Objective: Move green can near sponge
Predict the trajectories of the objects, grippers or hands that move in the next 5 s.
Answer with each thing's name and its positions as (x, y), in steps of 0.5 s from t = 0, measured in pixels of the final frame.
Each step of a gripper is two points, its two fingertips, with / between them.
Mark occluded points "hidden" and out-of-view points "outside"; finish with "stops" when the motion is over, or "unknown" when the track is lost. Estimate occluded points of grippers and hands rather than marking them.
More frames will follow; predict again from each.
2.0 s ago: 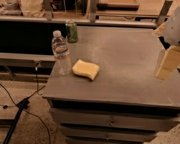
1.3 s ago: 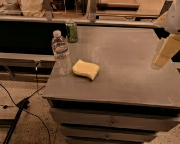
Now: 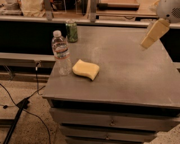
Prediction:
robot gripper: (142, 49)/(150, 8) (118, 37)/(129, 4) (103, 25)/(113, 0) (95, 19)/(104, 0) (85, 20)/(95, 0) (73, 21)/(87, 1) (66, 25)/(86, 6) (63, 29)/(81, 9) (62, 29)/(77, 13) (62, 28)/(73, 17) (62, 28)/(69, 22)

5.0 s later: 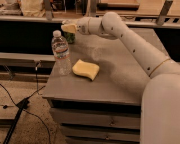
green soda can: (69, 32) (76, 31) (83, 31) (94, 34) (109, 42) (114, 45) (114, 44) (110, 45) (107, 51) (105, 55) (106, 55)
robot gripper: (62, 28)/(69, 22) (70, 27)/(77, 21) (78, 27)/(84, 20) (88, 30)/(94, 22) (103, 39)/(110, 30) (109, 41)/(117, 33) (111, 40)/(118, 32) (106, 41)/(113, 32) (103, 48)/(110, 39) (101, 55)/(108, 45) (109, 60)/(121, 44)

